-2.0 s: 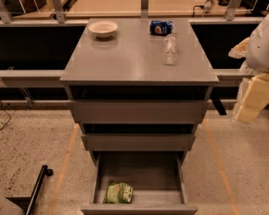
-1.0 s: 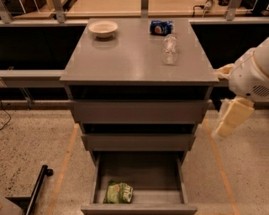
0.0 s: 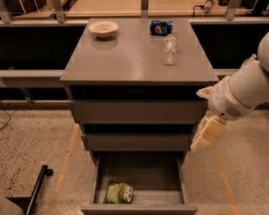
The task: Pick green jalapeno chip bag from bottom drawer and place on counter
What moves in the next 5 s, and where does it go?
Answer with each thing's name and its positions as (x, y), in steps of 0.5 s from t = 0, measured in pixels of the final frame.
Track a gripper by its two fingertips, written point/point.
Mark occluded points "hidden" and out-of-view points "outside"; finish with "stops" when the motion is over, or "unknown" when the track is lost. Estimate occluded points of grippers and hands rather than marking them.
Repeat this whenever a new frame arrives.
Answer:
white gripper with cream fingers: (194, 149)/(197, 93) (175, 160)/(179, 108) (160, 168)/(167, 121) (160, 168)/(169, 122) (156, 171)/(165, 126) (149, 172)/(159, 132) (142, 172)/(152, 136) (141, 174)/(152, 139) (139, 178)/(149, 145) (137, 180)/(146, 149) (134, 182)/(143, 153)

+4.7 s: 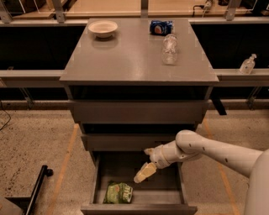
white gripper with cream fingers: (136, 181)/(145, 151) (134, 182)/(142, 154) (132, 183)/(140, 157) (131, 183)/(140, 158) (130, 183)/(139, 159) (129, 184)/(138, 161) (127, 186)/(137, 164) (124, 189)/(136, 168) (121, 194)/(133, 174) (119, 197)/(130, 180) (120, 193)/(125, 184)

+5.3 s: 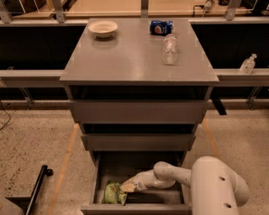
green jalapeno chip bag: (115, 193) (115, 191) (116, 189) (117, 186) (119, 181) (121, 176) (124, 169) (128, 155) (130, 145) (130, 135) (126, 118)
white gripper with cream fingers: (121, 189)/(122, 185) (121, 186)/(121, 183) (120, 183)/(120, 180) (120, 180)/(120, 177) (122, 174)/(122, 171) (124, 169)/(124, 166) (126, 160)/(126, 157) (129, 146)/(129, 143) (131, 134)/(131, 131) (132, 124)/(132, 120) (128, 104)/(128, 99)

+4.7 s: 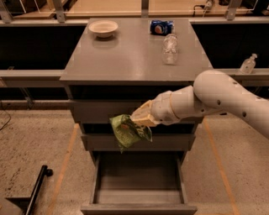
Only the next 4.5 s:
green jalapeno chip bag: (130, 131) (124, 111) (119, 90) (115, 77) (113, 78) (114, 65) (114, 51) (116, 42) (116, 42) (126, 51)
white gripper with cream fingers: (132, 120)/(132, 116) (126, 96)/(126, 91) (120, 73)/(120, 66) (115, 57)/(116, 49) (113, 57)/(114, 50) (116, 44)/(116, 38) (118, 32)/(119, 26) (121, 23)/(122, 17) (121, 23)/(122, 17) (118, 28)/(126, 9)

